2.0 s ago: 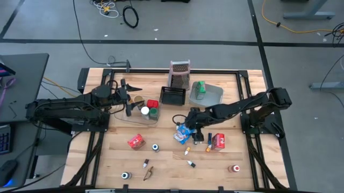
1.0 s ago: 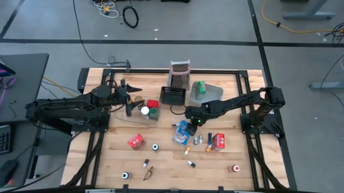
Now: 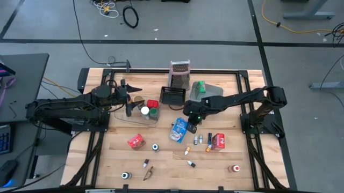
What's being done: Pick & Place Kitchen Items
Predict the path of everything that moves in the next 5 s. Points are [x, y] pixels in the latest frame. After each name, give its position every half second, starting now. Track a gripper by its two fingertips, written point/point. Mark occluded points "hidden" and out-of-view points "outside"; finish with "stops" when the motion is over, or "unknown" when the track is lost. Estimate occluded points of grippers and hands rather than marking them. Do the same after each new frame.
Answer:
blue snack packet: [180, 130] hidden hidden hidden [201, 94] [199, 92] [197, 92] [196, 93] hidden hidden hidden
grey plastic bin: [206, 95] [206, 95] [206, 95] [206, 95] [205, 94] [203, 94] [199, 96] stops
green snack packet: [200, 90] [200, 90] [200, 90] [200, 90] [199, 88] [196, 86] [193, 85] [193, 87] stops
robot's right gripper: [188, 122]/[188, 122] [205, 100]/[205, 100] [215, 92]/[215, 92] [210, 91]/[210, 91] [206, 89]/[206, 89] [203, 88]/[203, 88] [202, 92]/[202, 92] [200, 94]/[203, 90] [199, 103]/[202, 96] [203, 106]/[206, 97] [205, 105]/[208, 97]

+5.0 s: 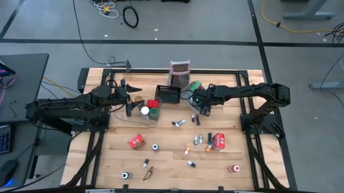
blue snack packet: hidden hidden [202, 93] [207, 82] [206, 80] [204, 83] hidden [205, 85] stops
grey plastic bin: [198, 97] [198, 95] [203, 90] [204, 89] stops
green snack packet: [193, 88] [195, 86] [196, 80] stops
robot's right gripper: [205, 105]/[208, 97] [209, 101]/[210, 98] [212, 89]/[212, 86] [216, 82]/[215, 80] [211, 77]/[207, 75] [206, 80]/[201, 76] [206, 76]/[204, 71] [203, 99]/[204, 95] [201, 100]/[201, 100] [202, 101]/[202, 101] [203, 97]/[203, 97]

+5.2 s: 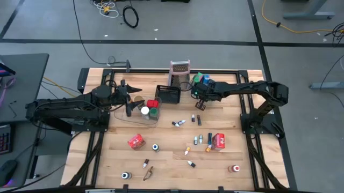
robot's right gripper: [203, 95]/[203, 94] [201, 88]/[201, 88] [195, 92]/[195, 92] [193, 101]/[193, 99] [189, 110]/[189, 101] [205, 135]/[200, 127] [218, 147]/[210, 142] [224, 150]/[216, 146] [226, 149]/[218, 147] [212, 145]/[204, 141] [218, 146]/[210, 142]

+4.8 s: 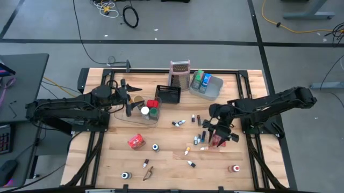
red snack packet: [218, 139] [215, 138] [216, 139] [216, 139] [216, 139] [214, 138] [211, 120] [211, 94] [210, 87] [208, 85] [210, 84]
robot's right gripper: [217, 147]/[209, 143] [215, 144]/[208, 138] [204, 132]/[200, 124] [215, 133]/[215, 127] [219, 136]/[219, 131] [216, 133]/[216, 133] [212, 107]/[212, 107] [215, 88]/[215, 88] [213, 84]/[213, 84] [210, 82]/[210, 81] [210, 78]/[212, 74]

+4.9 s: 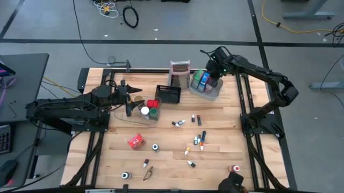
red snack packet: [137, 142] [137, 142] [137, 142] [137, 142] [137, 142] [137, 142] [137, 142] [135, 135] [147, 126] [162, 116] [176, 106]
robot's left gripper: [142, 90]/[145, 100] [142, 90]/[145, 100] [143, 91]/[145, 101] [148, 102]/[146, 112] [148, 116]/[147, 125] [135, 128]/[136, 135] [135, 132]/[136, 139] [136, 135]/[136, 135] [146, 124]/[146, 124] [164, 110]/[164, 111] [171, 105]/[171, 105]
robot's right gripper: [210, 77]/[212, 75] [212, 74]/[215, 69] [197, 83]/[198, 78] [185, 110]/[183, 103] [185, 110]/[184, 102] [185, 108]/[183, 101] [184, 106]/[183, 99] [184, 105]/[183, 98] [183, 100]/[184, 92] [179, 110]/[178, 101] [176, 113]/[175, 101]

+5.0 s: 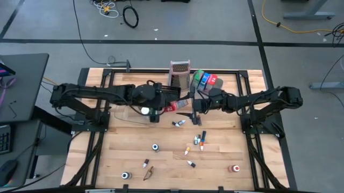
red snack packet: [176, 106] [178, 102] [180, 99] [181, 95] [201, 86] [218, 78] [221, 77] [219, 81] hidden hidden [217, 87]
robot's left gripper: [171, 105]/[171, 105] [174, 105]/[174, 105] [174, 102]/[174, 103] [167, 87]/[169, 91] [162, 82]/[164, 86] [162, 83]/[164, 87] [162, 83]/[164, 87] [162, 83]/[164, 87] [162, 83]/[164, 87] [162, 86]/[163, 90] [144, 87]/[146, 92]
robot's right gripper: [176, 113]/[175, 101] [176, 110]/[176, 101] [176, 109]/[176, 103] [180, 98]/[182, 92] [209, 78]/[214, 76] [218, 77]/[223, 77] [218, 75]/[224, 75] [216, 73]/[224, 74] [214, 73]/[224, 72] [197, 78]/[205, 73] [182, 98]/[186, 88]

